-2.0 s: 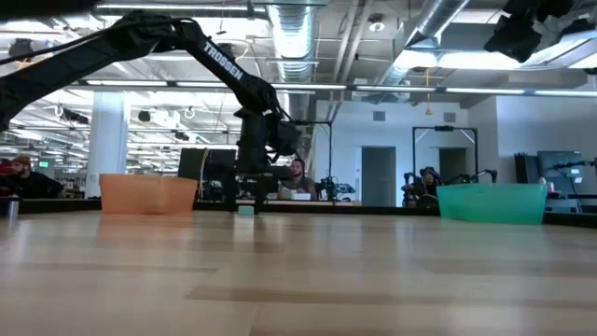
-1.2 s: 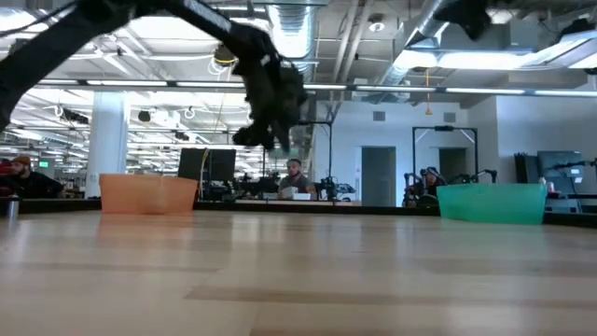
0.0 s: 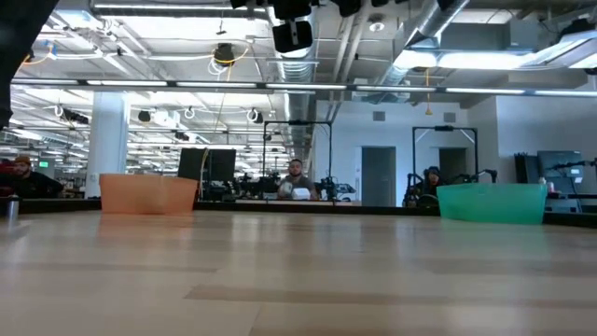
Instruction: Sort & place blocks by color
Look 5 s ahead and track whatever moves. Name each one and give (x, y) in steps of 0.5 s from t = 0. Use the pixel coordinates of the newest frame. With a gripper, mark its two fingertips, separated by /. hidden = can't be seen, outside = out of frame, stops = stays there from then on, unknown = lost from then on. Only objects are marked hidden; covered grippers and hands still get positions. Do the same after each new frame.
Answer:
green block: hidden hidden hidden (460, 156) (484, 177) (491, 183) hidden hidden hidden hidden hidden
robot's left gripper: outside outside (274, 67)/(283, 28) (252, 48)/(259, 22) (252, 47)/(258, 22) (251, 46)/(258, 20) (242, 32)/(249, 10) (223, 9)/outside (203, 41)/(207, 16) (167, 58)/(169, 43) (157, 71)/(157, 71)
robot's right gripper: outside outside (392, 48)/(389, 52) (463, 153)/(464, 153) (496, 174)/(497, 174) (497, 174)/(500, 174) (488, 161)/(495, 163) (418, 68)/(421, 84) (384, 21)/(381, 45) (407, 55)/(405, 63) (416, 87)/(416, 87)

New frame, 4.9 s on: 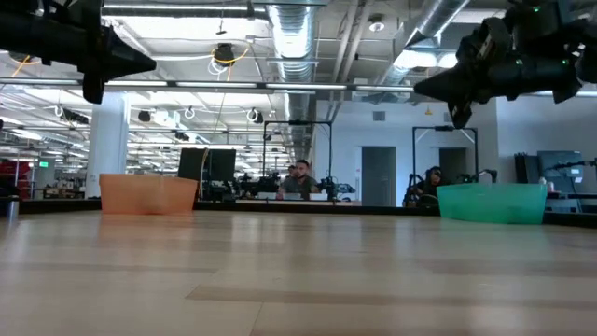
robot's left gripper: (157, 68)/(157, 67) (161, 66)/(161, 66) (170, 74)/(170, 74) (166, 103)/(166, 103) stops
robot's right gripper: (414, 85)/(414, 86) (429, 91)/(429, 92) (436, 96)/(436, 96) (449, 111)/(449, 111) (450, 120)/(450, 120) (453, 128)/(451, 131) stops

